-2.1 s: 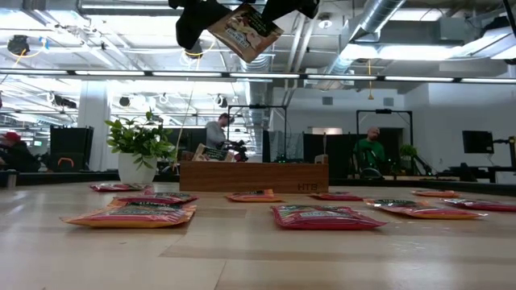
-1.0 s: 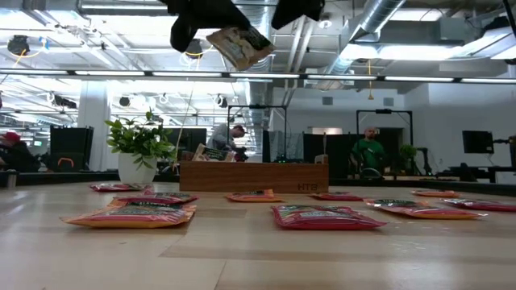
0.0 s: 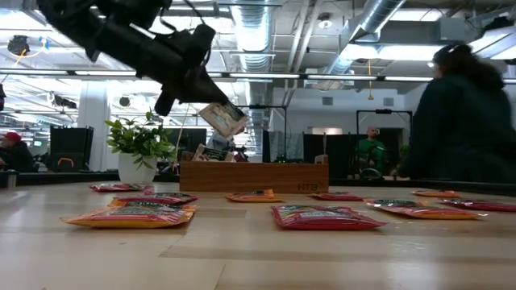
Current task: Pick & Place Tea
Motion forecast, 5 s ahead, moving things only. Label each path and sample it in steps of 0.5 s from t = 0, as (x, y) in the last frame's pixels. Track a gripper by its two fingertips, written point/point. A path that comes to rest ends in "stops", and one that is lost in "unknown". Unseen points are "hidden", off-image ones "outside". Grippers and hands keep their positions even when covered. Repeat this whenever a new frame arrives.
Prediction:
beige tea packet: (223, 118) (216, 116) (214, 121) (218, 121) (223, 112) (224, 109) (212, 116) (207, 125) (214, 134) (216, 139) (216, 143)
robot's left gripper: (228, 99)/(228, 99) (215, 96)/(215, 96) (211, 101)/(211, 101) (217, 110)/(217, 110) (221, 95)/(221, 95) (223, 86)/(223, 86) (213, 109)/(213, 109) (206, 103)/(206, 103) (215, 117)/(215, 117) (213, 124)/(213, 124) (211, 131)/(211, 131)

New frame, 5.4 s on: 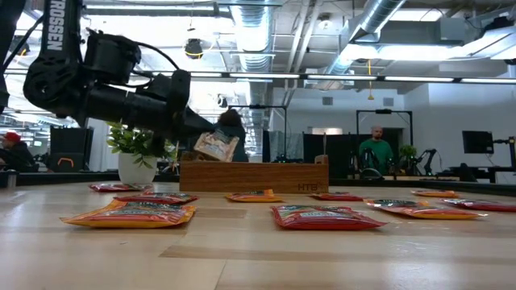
beige tea packet: (216, 146) (216, 149) (216, 151) (214, 155) stops
robot's left gripper: (215, 127)/(215, 127) (216, 132)/(216, 132) (215, 133)/(215, 133) (213, 135)/(216, 131) (217, 122)/(220, 118) (244, 136)/(249, 134) (233, 142)/(238, 141) (228, 146)/(233, 145) (221, 149)/(226, 149) (220, 149)/(226, 149) (219, 140)/(224, 140)

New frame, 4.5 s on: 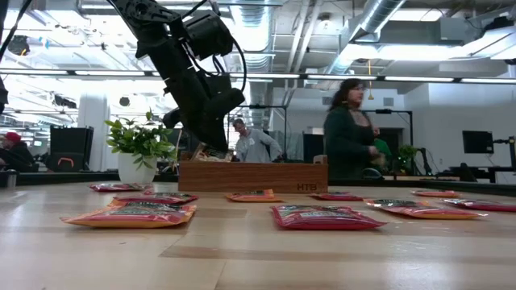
robot's left gripper: (220, 149)/(226, 149) (219, 140)/(224, 140) (258, 132)/(264, 129) (234, 150)/(239, 149) (229, 138)/(234, 138) (196, 112)/(201, 113) (147, 85)/(153, 83) (143, 72)/(149, 69) (144, 71)/(150, 69) (148, 69)/(153, 66) (191, 59)/(193, 56)
robot's right gripper: outside outside outside outside outside (344, 1)/(344, 1) (264, 80)/(264, 80) (237, 125)/(237, 125) (242, 141)/(242, 141) (235, 139)/(235, 139) (232, 114)/(232, 114)

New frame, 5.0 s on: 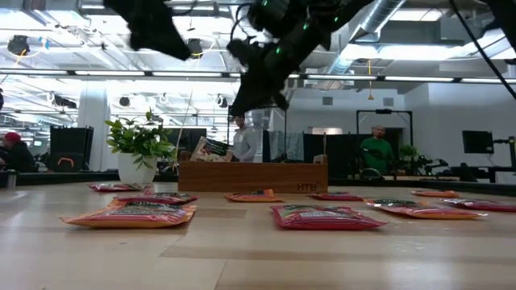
robot's left gripper: (191, 59)/(193, 56) (214, 98)/(217, 95) (212, 101)/(216, 97) (210, 107)/(214, 98) (220, 99)/(221, 89) (214, 127)/(214, 123) (212, 137)/(212, 134) (211, 143)/(211, 141) (211, 142)/(211, 141) (211, 142)/(211, 142) (215, 134)/(215, 134)
robot's right gripper: (232, 114)/(232, 114) (266, 70)/(266, 70) (269, 68)/(269, 68) (268, 69)/(268, 69) (268, 69)/(268, 69) (269, 69)/(269, 69) (270, 71)/(270, 71) (269, 56)/(269, 56) (273, 48)/(273, 48) stops

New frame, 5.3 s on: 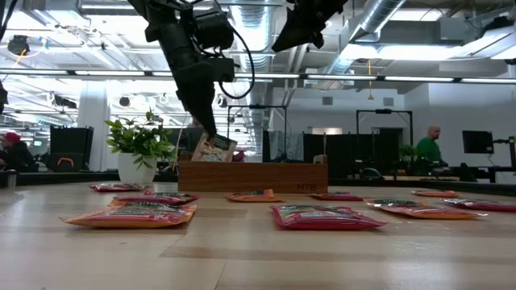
beige tea packet: (214, 151) (212, 149) (212, 144) (212, 139) (213, 135) (213, 130) (210, 136) (209, 144) (211, 151) stops
robot's left gripper: (214, 133)/(214, 133) (216, 141)/(216, 141) (220, 124)/(220, 124) (224, 122)/(224, 122) (218, 97)/(218, 97) (211, 105)/(211, 105) (207, 113)/(207, 113) (208, 119)/(208, 119) (209, 126)/(209, 126) (207, 130)/(207, 130) (208, 130)/(208, 130)

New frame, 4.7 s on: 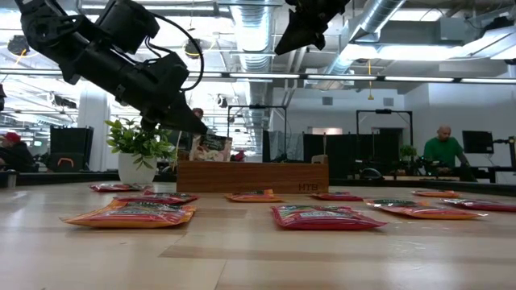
robot's left gripper: (207, 130)/(207, 130) (206, 132)/(206, 132) (206, 133)/(206, 133) (206, 133)/(206, 133) (206, 133)/(206, 133) (204, 136)/(204, 136) (202, 138)/(204, 137) (203, 123)/(206, 120) (214, 110)/(217, 106) (205, 138)/(209, 136) (203, 141)/(207, 138)

